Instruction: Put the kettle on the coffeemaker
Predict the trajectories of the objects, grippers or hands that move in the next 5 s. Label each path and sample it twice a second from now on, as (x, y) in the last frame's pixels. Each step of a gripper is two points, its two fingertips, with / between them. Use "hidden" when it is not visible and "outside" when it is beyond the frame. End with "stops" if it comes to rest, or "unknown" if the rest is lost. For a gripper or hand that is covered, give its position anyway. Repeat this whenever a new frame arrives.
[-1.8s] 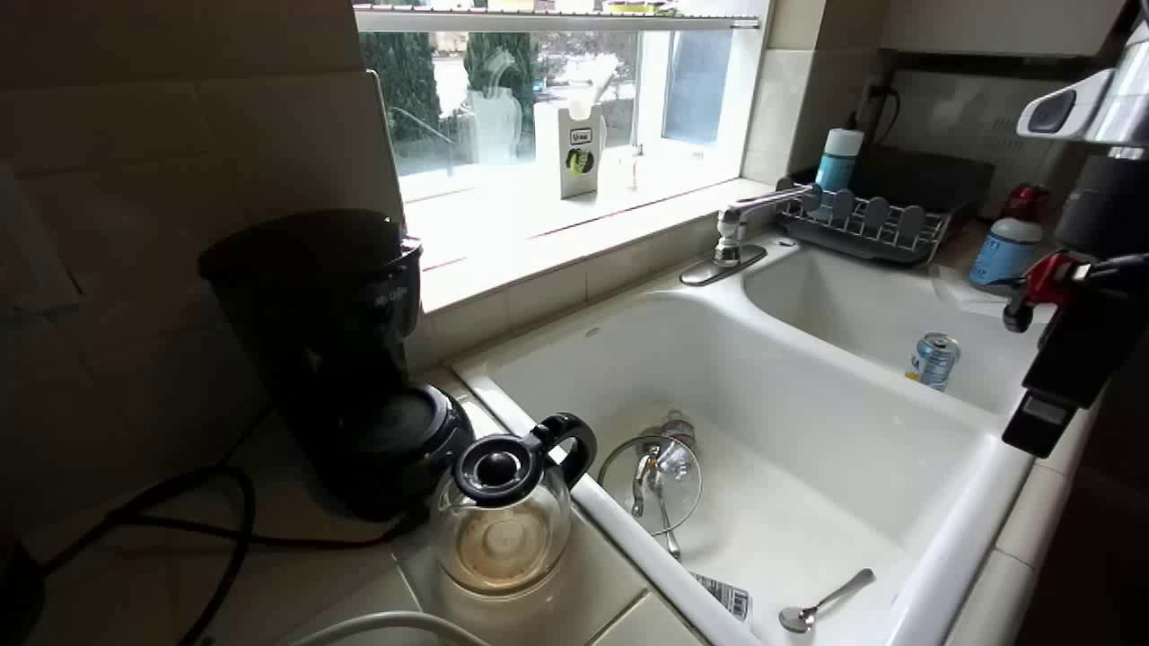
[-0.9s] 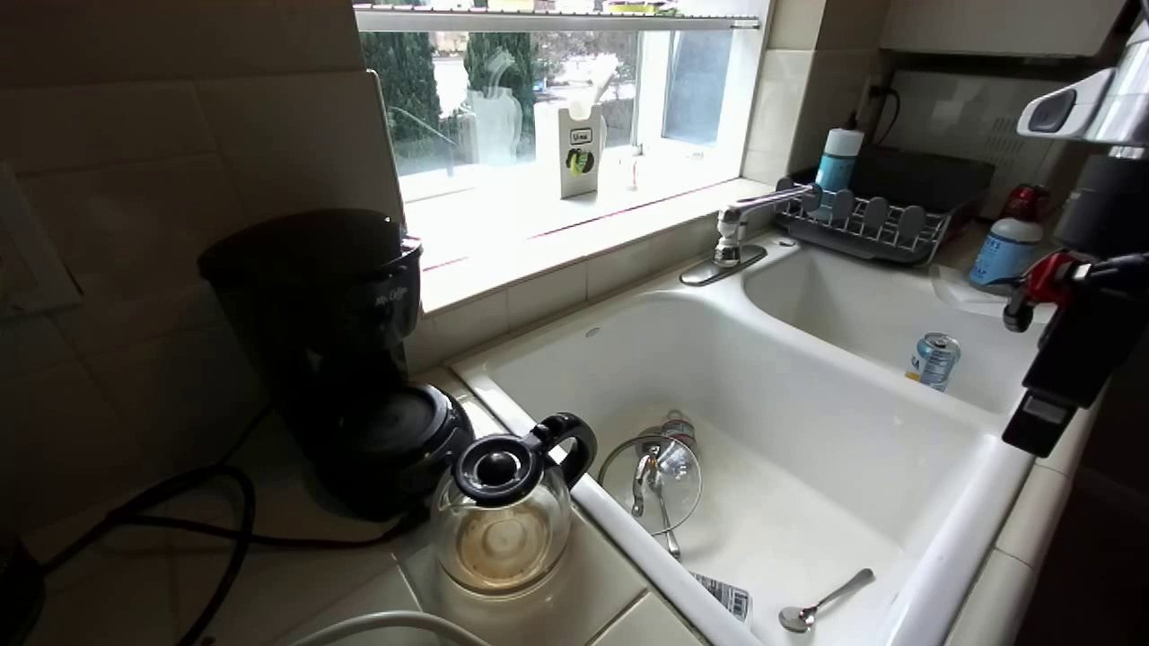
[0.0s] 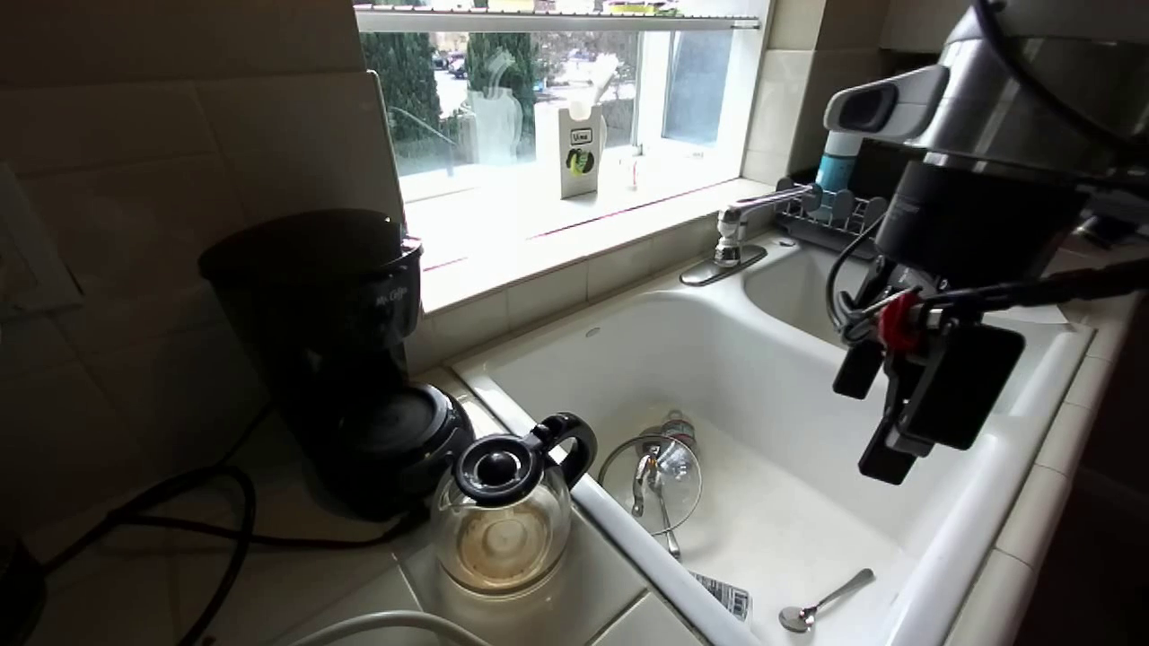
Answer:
gripper: (846, 395)/(876, 469) (730, 374)/(772, 457) (629, 338)/(677, 416) (583, 374)/(632, 448) (573, 363)/(620, 432) (572, 365)/(619, 434) (568, 378)/(615, 449) (555, 393)/(602, 465) (553, 392)/(602, 460) (549, 404)/(587, 454) (548, 418)/(579, 455)

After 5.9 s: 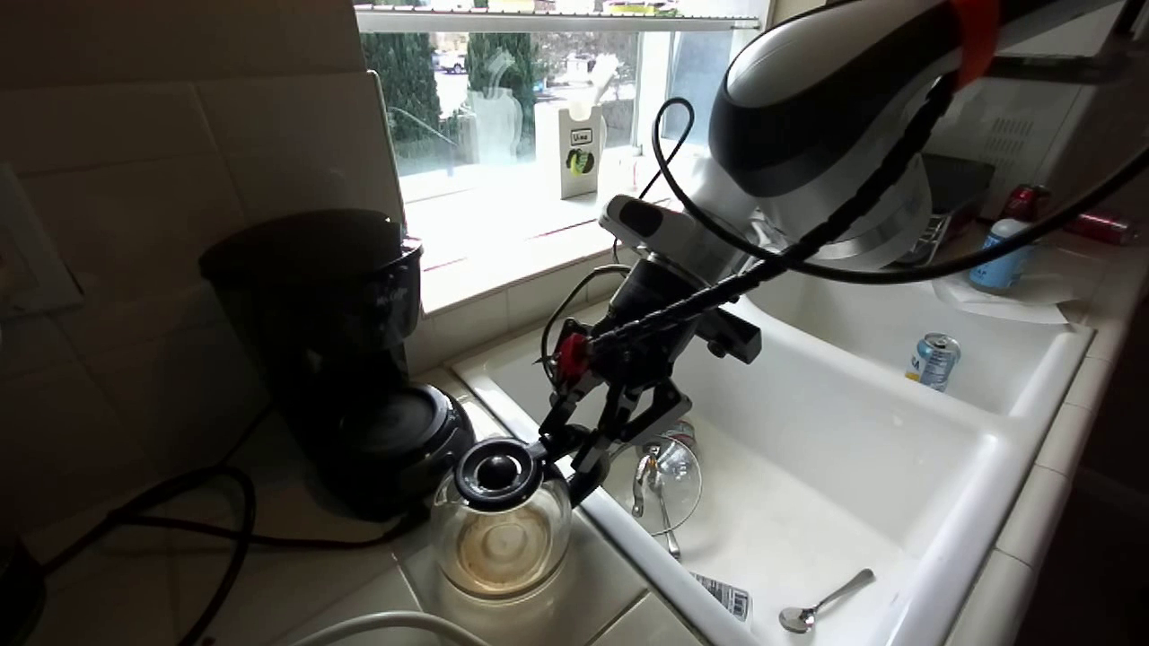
glass coffee carafe with black handle: (510, 513) (510, 514) (510, 515) (505, 513) (483, 491) (455, 449) (443, 419) (427, 395) (399, 401) stops
gripper: (548, 437)/(579, 468) (552, 445)/(576, 469) (547, 438)/(572, 465) (546, 442)/(563, 461) (528, 428)/(544, 447) (506, 369)/(514, 386) (496, 345)/(498, 359) (472, 339)/(471, 353) (439, 344)/(437, 360) stops

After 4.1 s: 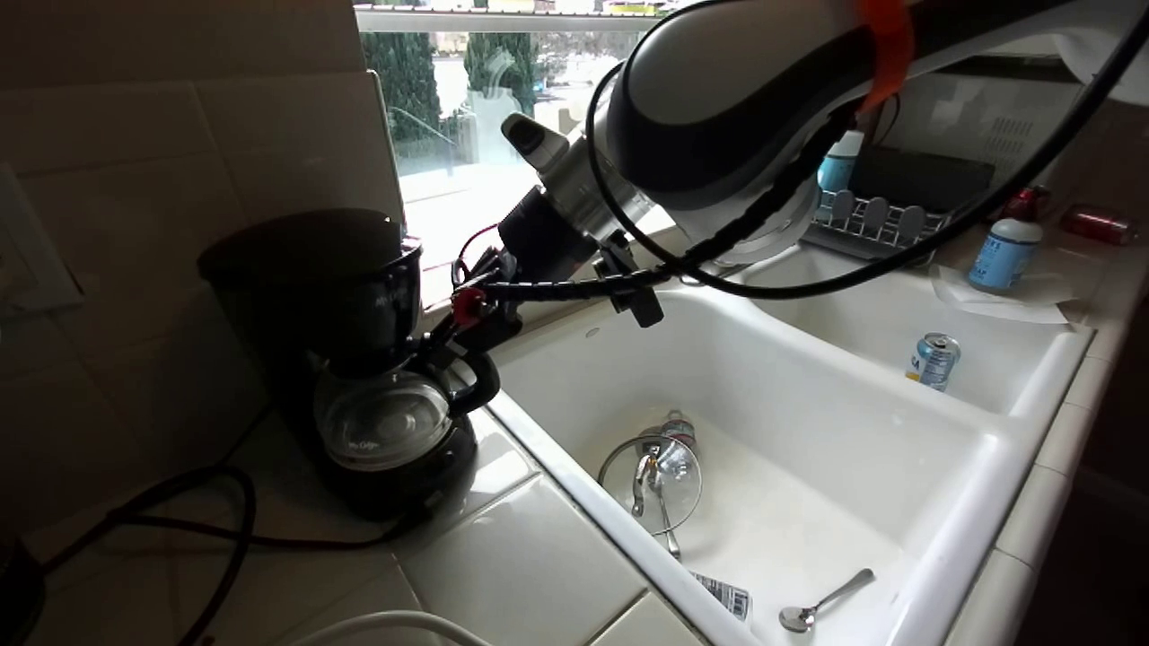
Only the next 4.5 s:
gripper: (437, 344)/(435, 361) (436, 343)/(434, 361) (438, 340)/(436, 357) (447, 329)/(443, 346) (443, 330)/(441, 347) (436, 334)/(433, 351) (436, 336)/(430, 376) (462, 324)/(462, 385) (549, 360)/(554, 421) (771, 354)/(800, 421)

